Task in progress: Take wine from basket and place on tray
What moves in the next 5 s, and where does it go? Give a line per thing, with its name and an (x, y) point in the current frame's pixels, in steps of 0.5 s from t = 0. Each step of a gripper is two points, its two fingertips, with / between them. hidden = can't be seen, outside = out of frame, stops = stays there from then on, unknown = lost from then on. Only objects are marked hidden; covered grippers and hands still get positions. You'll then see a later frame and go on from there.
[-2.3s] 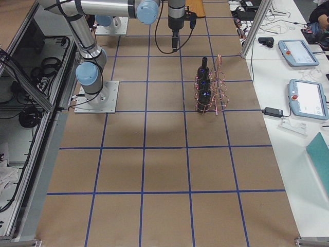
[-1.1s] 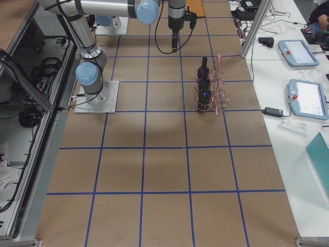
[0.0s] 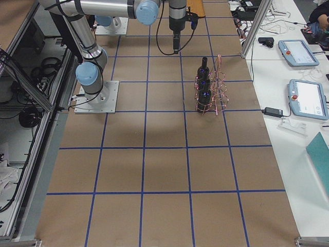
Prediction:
dark wine bottle: (204, 86) (204, 86) (204, 86) (204, 86) (204, 86) (204, 86) (204, 85) (204, 85) (204, 82) (204, 77) (199, 68)
robot's right gripper: (177, 43)/(176, 53) (185, 50)/(185, 61) (196, 60)/(198, 70) (200, 70)/(203, 78) (204, 71)/(206, 79) (205, 71)/(207, 79) (205, 72)/(207, 78) (206, 72)/(207, 76) (206, 71)/(207, 75) (206, 64)/(207, 68) (199, 51)/(201, 55)

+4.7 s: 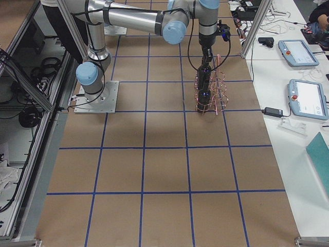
dark wine bottle: (204, 75) (197, 64) (190, 53) (183, 44) (176, 35) (170, 31) (164, 33) stops
robot's right gripper: (206, 60)/(207, 64) (196, 47)/(197, 51) (190, 36)/(190, 40) (185, 25)/(186, 29) (177, 17)/(177, 20) (168, 17)/(167, 20) (162, 20)/(162, 23) (163, 18)/(162, 23) (171, 11)/(169, 20) (184, 18)/(185, 27) (192, 24)/(193, 34)

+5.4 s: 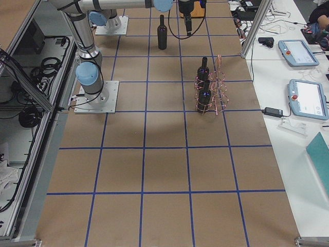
robot's left gripper: outside/(174, 6) (172, 2)/(174, 9) (173, 6)/(175, 14) (174, 11)/(176, 19) (174, 16)/(176, 23) (173, 16)/(174, 24) (169, 19)/(169, 27) (164, 18)/(165, 26) stops
robot's right gripper: (184, 27)/(186, 37) (177, 29)/(180, 38) stops

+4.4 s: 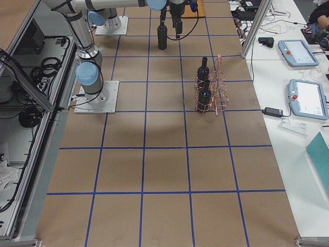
dark wine bottle: (162, 34) (162, 34) (162, 34) (162, 34) (163, 34) (165, 31) (170, 25) (175, 17) (180, 9) (184, 5) (187, 4)
robot's left gripper: (163, 18)/(164, 26) (165, 18)/(165, 26) (165, 19)/(165, 26) (165, 20)/(165, 25) (165, 22)/(165, 25) (166, 19)/(167, 22) (172, 9)/(172, 11) outside outside outside outside

